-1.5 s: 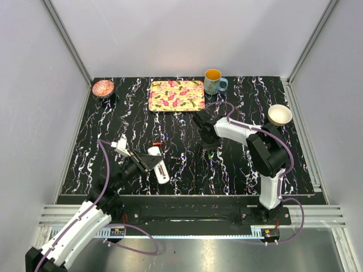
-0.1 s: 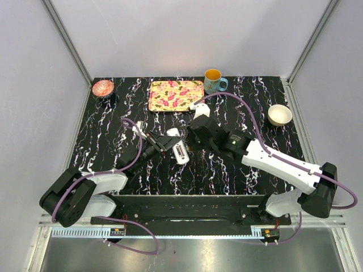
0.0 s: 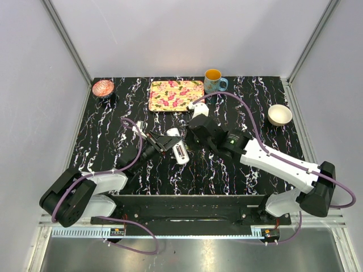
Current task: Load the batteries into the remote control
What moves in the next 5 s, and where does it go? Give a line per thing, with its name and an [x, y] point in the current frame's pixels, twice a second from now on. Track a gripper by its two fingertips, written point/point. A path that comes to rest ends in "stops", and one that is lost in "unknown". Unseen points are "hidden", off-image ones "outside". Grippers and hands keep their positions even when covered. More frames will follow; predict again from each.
robot's right gripper: [187, 139]/[187, 139] [182, 141]/[182, 141] [182, 142]/[182, 142] [183, 146]/[183, 146] [184, 149]/[184, 149] [183, 149]/[184, 149] [180, 151]/[185, 149] [181, 149]/[192, 146] [186, 143]/[205, 142] [181, 142]/[194, 151] [176, 141]/[188, 151]

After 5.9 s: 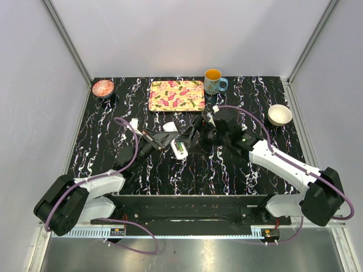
robot's left gripper: [177, 132]/[177, 131] [177, 132]/[177, 131] [177, 132]/[178, 132] [178, 133]/[178, 132] [179, 135]/[179, 134] [178, 135]/[179, 134] [179, 134]/[179, 133] [179, 132]/[180, 132] [185, 136]/[185, 135] stops
robot's right gripper: [178, 141]/[189, 150] [177, 141]/[188, 150] [177, 142]/[186, 150] [178, 143]/[185, 150] [179, 146]/[186, 152] [179, 146]/[186, 153] [178, 146]/[188, 155] [180, 145]/[191, 151] [182, 145]/[190, 148] [184, 146]/[191, 148] [187, 138]/[199, 141]

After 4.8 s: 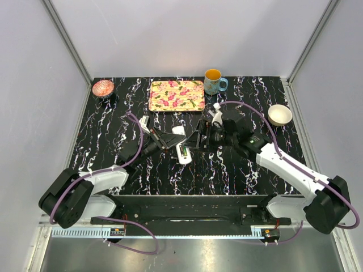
white remote control: [181, 145] [176, 148] [168, 156] [166, 157] [166, 156] [167, 156] [167, 156] [170, 153] [174, 148] [178, 144] [182, 143]
green battery: [185, 151] [179, 154] [172, 162] [170, 162] [170, 162] [170, 162] [171, 162] [174, 158] [178, 153] [182, 148] [186, 147]
white battery cover: hidden [215, 133] [215, 133] [215, 133] hidden hidden hidden hidden [205, 137] [199, 142] [189, 146]
robot's left gripper: [185, 137]/[185, 136] [179, 140]/[180, 140] [169, 149]/[170, 148] [168, 149]/[169, 148] [168, 148]/[168, 147] [169, 149]/[170, 148] [169, 148]/[170, 147] [170, 148]/[171, 147] [175, 142]/[176, 141] [183, 135]/[183, 134] [185, 135]/[185, 134]
robot's right gripper: [184, 145]/[195, 148] [206, 127]/[223, 128] [212, 135]/[226, 135] [211, 135]/[221, 134] [212, 134]/[219, 133] [213, 135]/[221, 135] [214, 136]/[220, 136] [215, 138]/[219, 138] [208, 141]/[212, 140] [199, 154]/[204, 153] [193, 155]/[198, 154]

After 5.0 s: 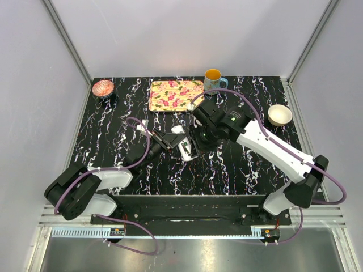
white remote control: [182, 143] [183, 144] [184, 144] [183, 144] [179, 147] [172, 153] [170, 157] [170, 159] [171, 158] [176, 156] [182, 152]
green battery: [187, 147] [187, 148] [187, 148] [188, 148] [184, 151] [177, 157] [174, 162] [174, 164] [176, 163] [180, 161] [185, 159]
white battery cover: [188, 147] [187, 147] hidden hidden [189, 142] hidden hidden [206, 156] stops
robot's left gripper: [185, 135]/[185, 134] [185, 136]/[186, 135] [186, 136]/[186, 135] [185, 137]/[186, 136] [184, 136]/[184, 135] [173, 143]/[173, 142] [171, 151]/[171, 150] [171, 151]/[172, 150] [172, 150]/[173, 150] [179, 147]/[179, 146] [185, 145]/[185, 144]
robot's right gripper: [193, 155]/[198, 154] [191, 155]/[196, 153] [190, 154]/[194, 153] [191, 152]/[195, 151] [202, 151]/[207, 150] [207, 160]/[212, 158] [207, 160]/[211, 159] [206, 160]/[211, 159] [200, 153]/[212, 152] [190, 149]/[201, 150] [185, 152]/[193, 152]

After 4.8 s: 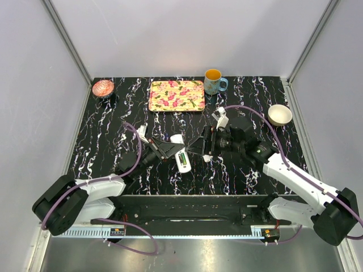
white remote control: [181, 154] [182, 152] [183, 152] [183, 153] [182, 152] [183, 152] [183, 151] [179, 152] [173, 154] [170, 156] [170, 155]
green battery: [184, 159] [186, 158] [186, 158] [186, 159] [185, 158] [186, 158] [186, 157] [183, 157] [177, 159] [175, 161] [174, 161]
robot's left gripper: [184, 145]/[184, 144] [186, 143]/[186, 143] [187, 143]/[187, 143] [187, 145]/[187, 144] [186, 144]/[186, 143] [187, 142]/[187, 141] [187, 142]/[187, 142] [183, 143]/[183, 142] [174, 145]/[175, 144] [172, 148]/[172, 147] [171, 147]/[172, 146]
robot's right gripper: [187, 150]/[196, 151] [184, 154]/[191, 155] [184, 153]/[186, 153] [185, 154]/[187, 154] [182, 151]/[188, 152] [181, 156]/[187, 157] [180, 157]/[185, 157] [187, 148]/[196, 147] [204, 151]/[218, 150] [206, 160]/[218, 158] [204, 160]/[214, 158]

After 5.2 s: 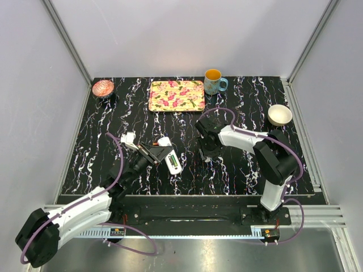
white remote control: [170, 155] [170, 155] [171, 155] [179, 149] [184, 150] stops
green battery: [174, 160] [175, 160] [176, 159] [183, 153] [188, 153] hidden hidden hidden hidden hidden hidden
white battery cover: [206, 156] [207, 151] [209, 144] [199, 151] [194, 154] [189, 154] [187, 154] stops
robot's left gripper: [172, 147]/[172, 146] [171, 147]/[172, 146] [172, 147]/[173, 146] [181, 140]/[181, 139] [186, 142]/[187, 141] stops
robot's right gripper: [205, 160]/[213, 157] [208, 159]/[211, 158] [211, 152]/[215, 152] [203, 158]/[208, 157] [197, 160]/[201, 158] [192, 160]/[196, 158] [190, 158]/[194, 156] stops

